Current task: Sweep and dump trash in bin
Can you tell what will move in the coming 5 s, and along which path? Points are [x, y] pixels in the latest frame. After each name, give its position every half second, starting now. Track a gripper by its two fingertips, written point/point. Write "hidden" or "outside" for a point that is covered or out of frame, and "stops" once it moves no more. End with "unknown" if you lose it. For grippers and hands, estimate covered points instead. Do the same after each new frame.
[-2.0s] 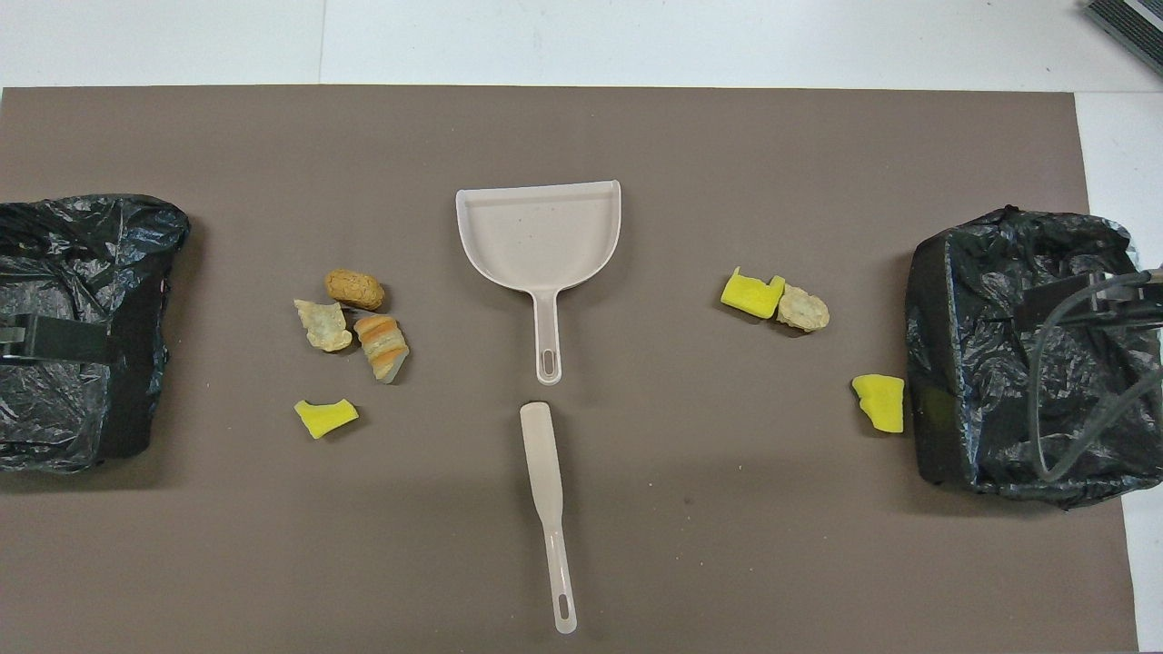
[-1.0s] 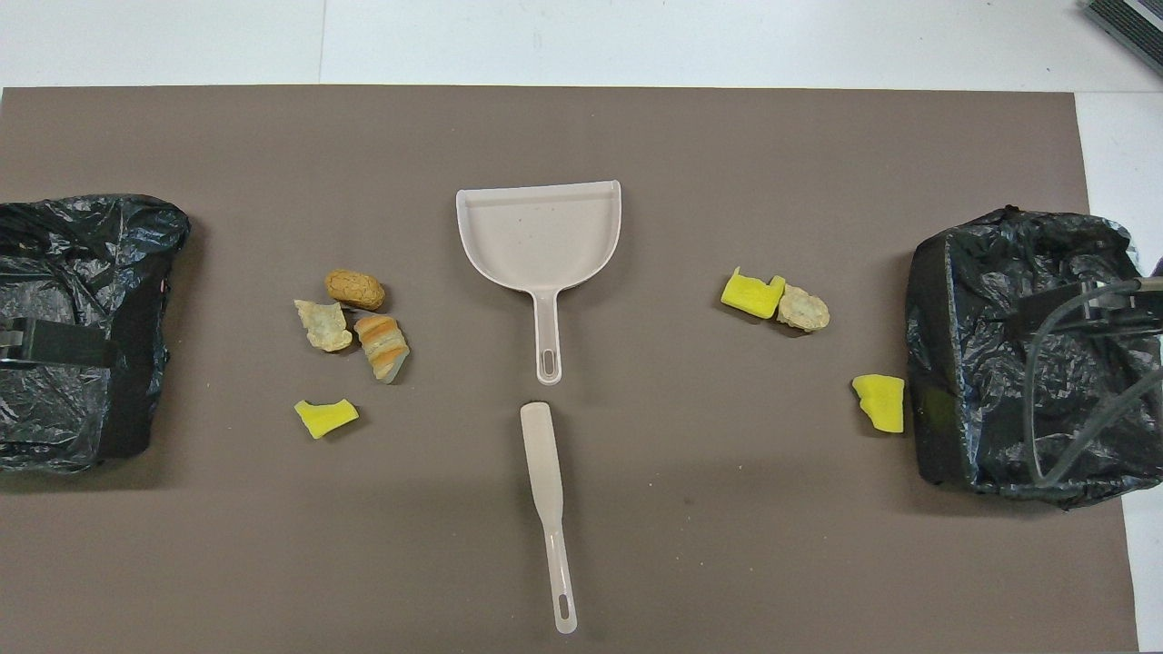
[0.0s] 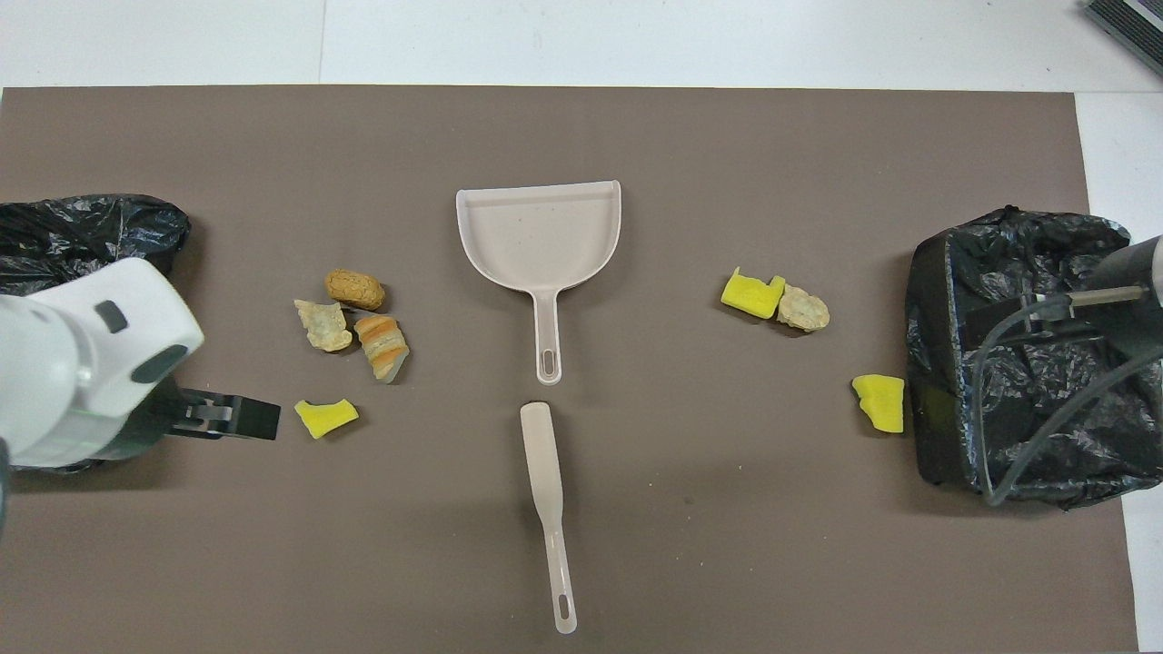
beige dustpan: [541, 251] [541, 251] [541, 251] [541, 251] [541, 251] [541, 251] [541, 251] [562, 244] [562, 256] [598, 312] [626, 358]
beige hand brush: [549, 509] [549, 509] [549, 509] [549, 509] [549, 509] [549, 509] [494, 528] [394, 532] [287, 489] [225, 472] [284, 463]
robot's left gripper: [264, 422]/[165, 415] [443, 480]/[354, 479] [550, 539]/[472, 539] [588, 537]/[518, 537] [576, 560]/[537, 559] [556, 574]/[536, 574] [501, 599]/[480, 598] [403, 598]/[379, 598] [298, 538]/[274, 544] [246, 519]/[224, 529] [301, 511]/[281, 518]
robot's right gripper: [1067, 330]/[967, 337] [968, 319]/[876, 331] [805, 304]/[724, 318] [691, 304]/[618, 312] [597, 312]/[530, 313] [564, 321]/[512, 322] [560, 329]/[529, 330] [592, 326]/[569, 329] [623, 328]/[602, 341] [693, 348]/[680, 368] [726, 367]/[720, 389]

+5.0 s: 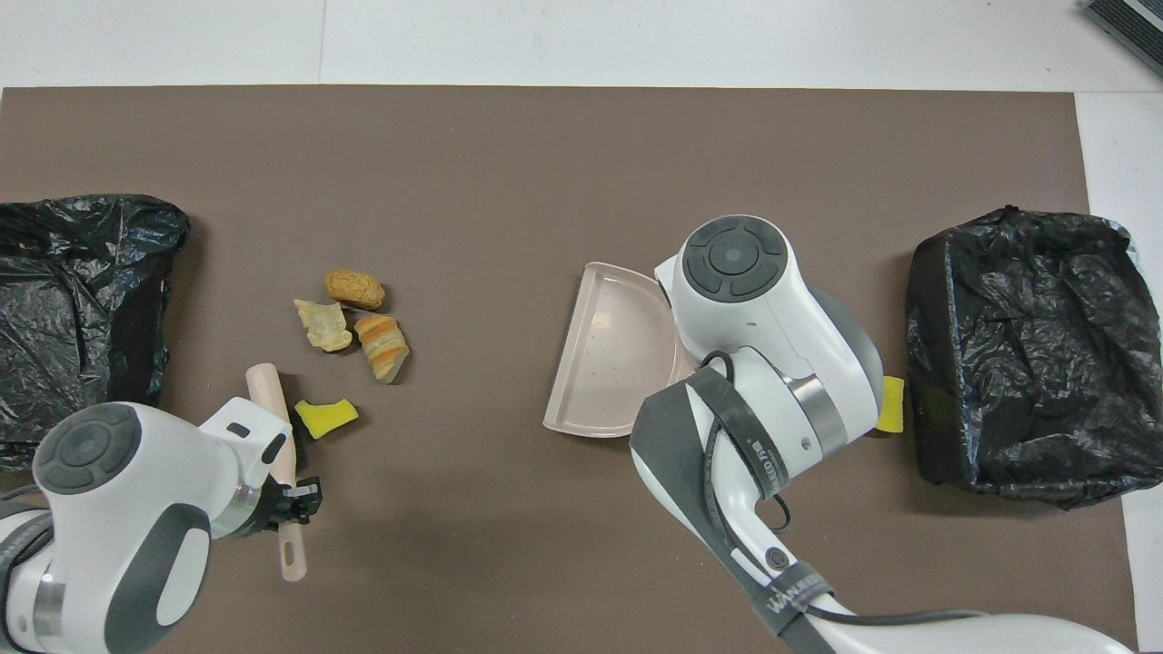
beige dustpan: [627, 358] [611, 360] [629, 375] [635, 390] stops
beige hand brush: [280, 465] [368, 433] [459, 420] [520, 430] [454, 425] [307, 361] [279, 321] [341, 316] [428, 346] [493, 382] [521, 402]
brown nugget: [356, 289] [356, 282] [356, 282] [356, 282] [356, 282] [356, 282] [366, 282] [393, 283] [476, 319] [536, 353] [565, 378]
pale dumpling piece: [323, 325] [336, 314] [336, 316] [336, 316] [336, 316] [336, 316] [349, 318] [385, 323] [462, 361] [517, 396] hidden
orange-striped bread piece: [382, 347] [389, 338] [470, 311] [488, 306] [489, 305] [489, 305] [489, 305] [489, 305] [528, 329] [566, 353] [599, 367]
yellow-green sponge scrap: [325, 418] [403, 391] [497, 380] [544, 384] [543, 384] [541, 383] [541, 383] [541, 383] [541, 383] [548, 407] [555, 434]
robot's left gripper: [297, 513]/[276, 520] [389, 480]/[369, 486] [482, 463]/[463, 468] [545, 475]/[526, 478] [485, 492]/[464, 492] [311, 418]/[289, 418] [273, 366]/[253, 366] [343, 366]/[323, 366] [441, 396]/[422, 394] [489, 428]/[470, 424] [541, 471]/[522, 468]

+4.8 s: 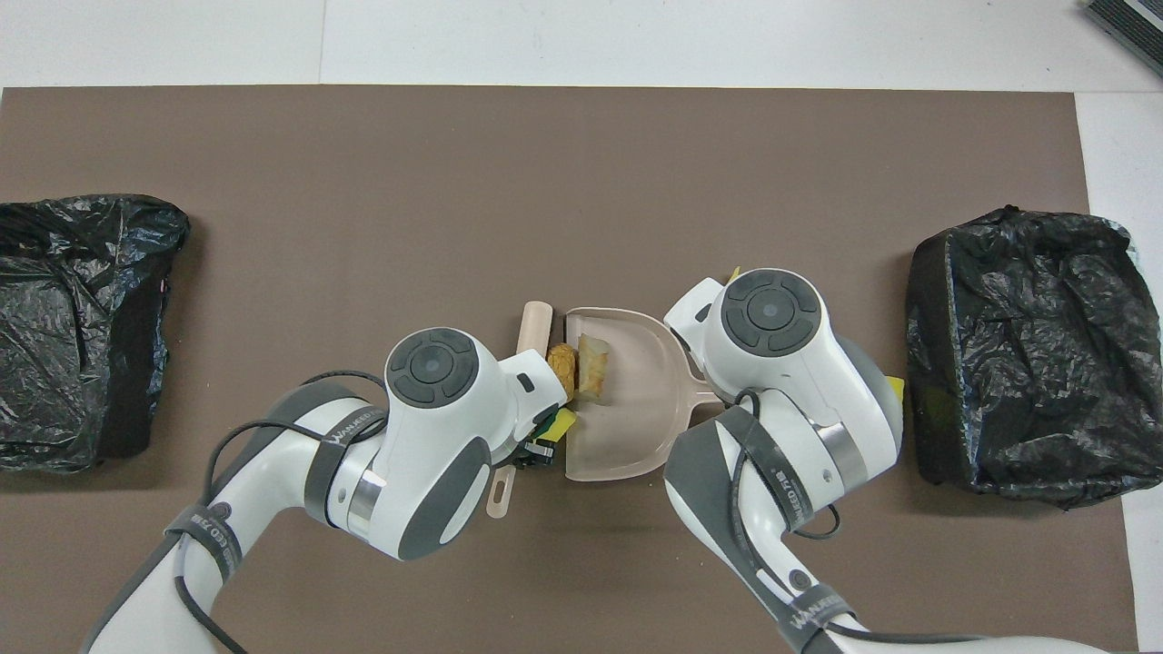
beige dustpan: [631, 394] [631, 394] [631, 394] [636, 396] [635, 398] [622, 399] [621, 393] [628, 382] [669, 361] [723, 337] [839, 329]
beige hand brush: [520, 403] [523, 402] [463, 441] [485, 476] [518, 485] [565, 453] [573, 466] [544, 471] [525, 489] [512, 511] [529, 519]
brown nugget: [561, 371] [569, 387] [547, 391] [548, 391] [554, 377] [568, 343] [589, 333] [596, 324] [634, 299] [683, 272] [789, 261]
pale dumpling piece: hidden hidden [520, 438] [520, 434] [538, 420] [585, 388] [612, 396] [603, 400] [640, 380] [696, 355] [809, 349]
orange-striped bread piece: [592, 365] [605, 369] [605, 369] [610, 374] [618, 377] [632, 373] [643, 375] [642, 373] [682, 352] [738, 326] [853, 316]
yellow-green sponge scrap: [552, 425] [558, 443] [554, 447] [559, 446] [576, 440] [613, 426] [635, 433] [639, 432] [683, 412] [741, 390] [857, 383]
robot's left gripper: [519, 455]/[500, 451] [536, 453]/[516, 453] [490, 476]/[471, 486] [506, 538]/[488, 549] [556, 530]/[538, 540] [594, 501]/[574, 506] [584, 522]/[564, 522] [553, 531]/[533, 526] [477, 542]/[453, 542] [529, 572]/[508, 573] [543, 573]/[523, 574]
robot's right gripper: [733, 379]/[733, 401] [733, 379]/[733, 402] [733, 379]/[733, 402] [739, 368]/[742, 390] [740, 365]/[744, 387] [720, 372]/[723, 395] [721, 371]/[724, 393] [728, 367]/[730, 389] [759, 344]/[761, 367] [843, 300]/[848, 325] [965, 287]/[972, 311]

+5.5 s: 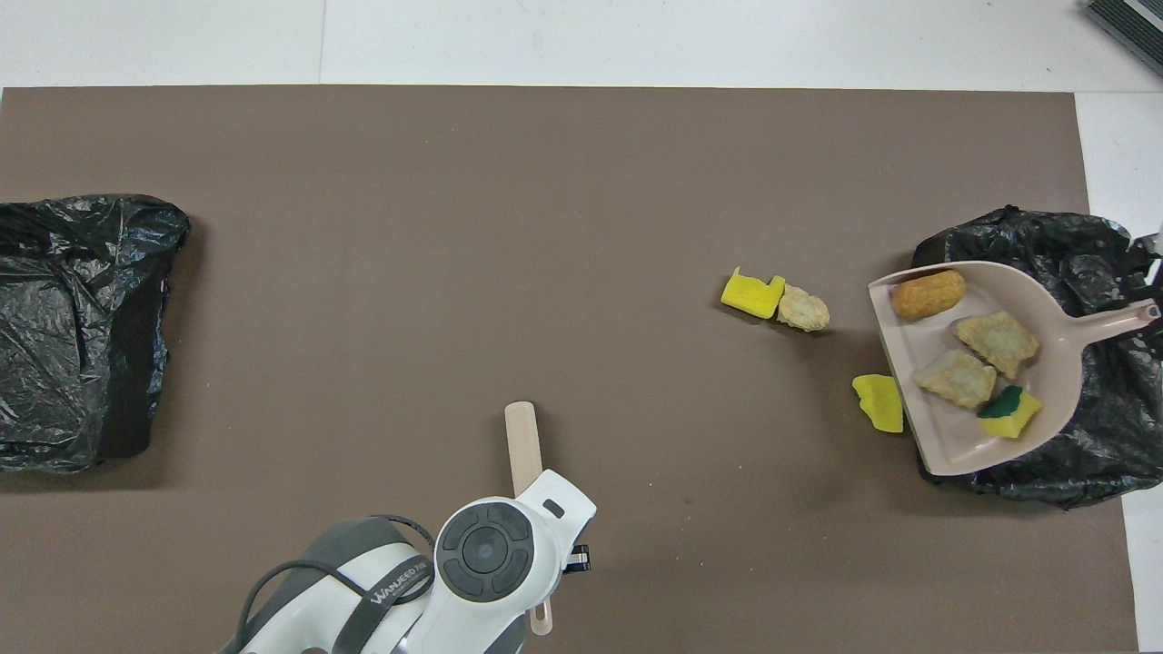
beige dustpan: [990, 360] [1109, 354] [1133, 349] [1137, 340] [1143, 317] [1143, 290] [1088, 288] [1013, 294] [933, 300] [868, 286] [745, 301]
brown nugget: [929, 292] [1062, 291] [1062, 279] [1031, 269] [1029, 269] [1029, 269] hidden hidden [1029, 269] stops
pale dumpling piece: [956, 380] [1075, 376] [1066, 382] [1034, 395] [1034, 406] [1041, 415] [1041, 414] [1041, 414] [1041, 414] hidden hidden
orange-striped bread piece: [996, 342] [1126, 342] [1100, 351] [1045, 357] [1019, 360] [989, 356] [989, 356] [989, 356] [989, 356] hidden hidden
yellow-green sponge scrap: [1009, 411] [1133, 412] [1118, 411] [1086, 409] [1085, 397] [1059, 385] hidden hidden [1045, 340] hidden [1045, 340]
robot's left gripper: [549, 562]/[529, 564] [567, 554]/[510, 562] [523, 494]/[454, 509] [415, 443]/[343, 453] [269, 427]/[190, 429] [152, 392]/[55, 395] [133, 394]/[28, 392] [108, 366]/outside [94, 353]/outside [128, 354]/[17, 355] [119, 336]/[8, 347]
robot's right gripper: [1116, 308]/[1128, 333] outside outside outside outside outside outside outside [1078, 323]/[1069, 350] [974, 361]/[952, 379] [795, 400]/[769, 408]

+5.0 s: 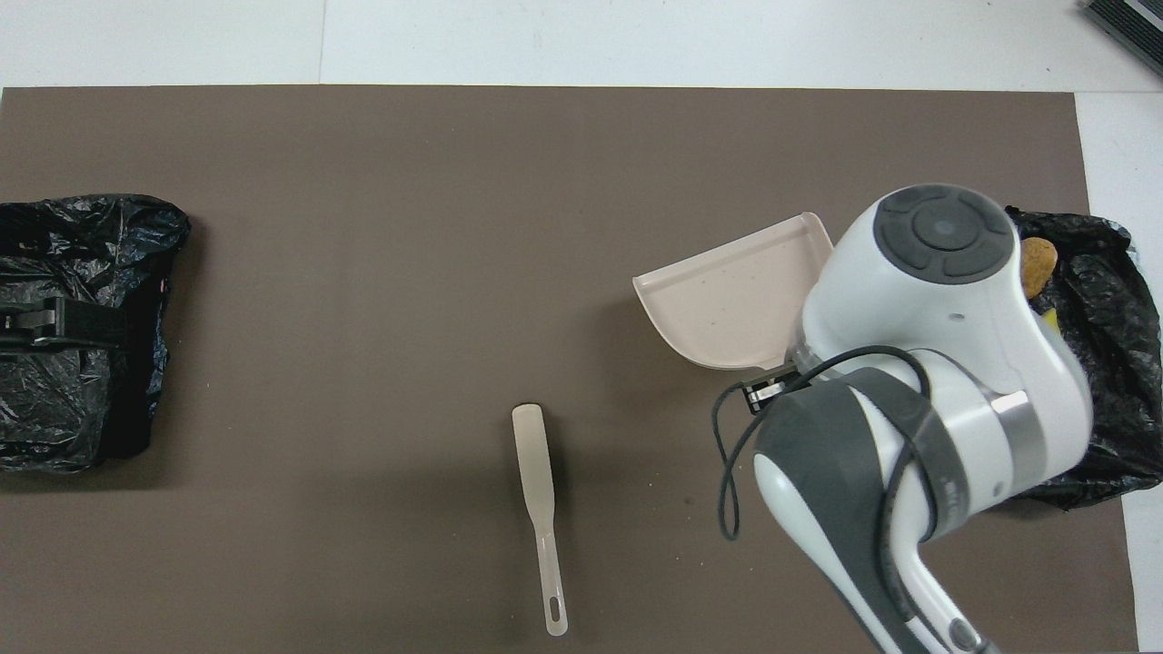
beige dustpan: [752, 302] [621, 300] [578, 251] [573, 243] stops
beige hand brush: [540, 511] [540, 511] [540, 511] [540, 511] [540, 511] [540, 511] [540, 511] [540, 511] [540, 511] [541, 511] [564, 506]
robot's left gripper: [119, 336]/[8, 347] [120, 333]/[9, 343] [121, 333]/[10, 343] [122, 333]/[11, 343] [125, 296]/[14, 306] [272, 263]/[177, 270] [418, 246]/[334, 253] [544, 268]/[471, 273] [590, 314]/[521, 314] [595, 306]/[528, 307] [575, 314]/[546, 315]
robot's right gripper: [802, 400]/[776, 408] [655, 393]/[629, 396] [598, 323]/[575, 325] [578, 313]/[556, 312] [608, 306]/[540, 301] [635, 334]/[561, 330] [608, 431]/[534, 434] [602, 523]/[528, 530] [581, 549]/[525, 555] [563, 558]/[533, 563] [574, 564]/[555, 566]

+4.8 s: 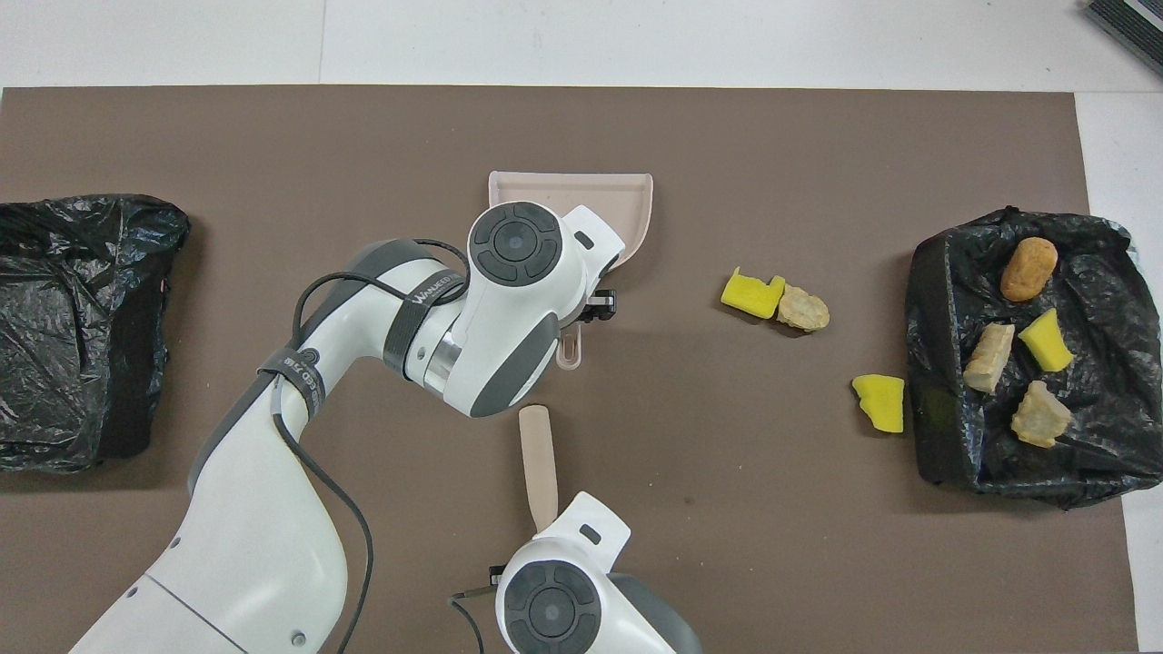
beige dustpan: [571, 240] [560, 231] [510, 218] [433, 253] [440, 319] [456, 343] [469, 353] [476, 354] stops
beige hand brush: [543, 512] [604, 494] [698, 455] [864, 405] [888, 416] [844, 418] [799, 397] [803, 361] [806, 326] [783, 307] [740, 314]
notched yellow sponge scrap: [750, 294] [750, 294] [750, 294] [750, 294] [750, 294] [733, 285] [704, 268] [701, 264] [700, 262] [685, 262] [658, 262]
beige oval food piece: [801, 309] [801, 309] [801, 309] [801, 309] [801, 309] [783, 300] [752, 287] [745, 286] [740, 285] [718, 291] [681, 305]
yellow sponge scrap: [879, 401] [879, 401] [879, 401] hidden [879, 401] hidden [776, 374] [773, 339] [773, 304] [756, 288] [716, 296]
robot's left gripper: [586, 311]/[539, 312] [564, 308]/[541, 308] [468, 299]/[446, 288] [335, 317]/[320, 296] [321, 378]/[313, 354] [351, 389]/[342, 367] [378, 401]/[369, 379] [382, 401]/[372, 381] stops
robot's right gripper: [562, 561]/[543, 563] [615, 552]/[595, 551] [704, 509]/[683, 506] [869, 446]/[847, 442] [906, 466]/[885, 465] [853, 459]/[834, 460] [778, 446]/[760, 450] [799, 419]/[778, 423] [829, 363]/[810, 364] [801, 346]/[783, 347] [718, 363]/[700, 365]

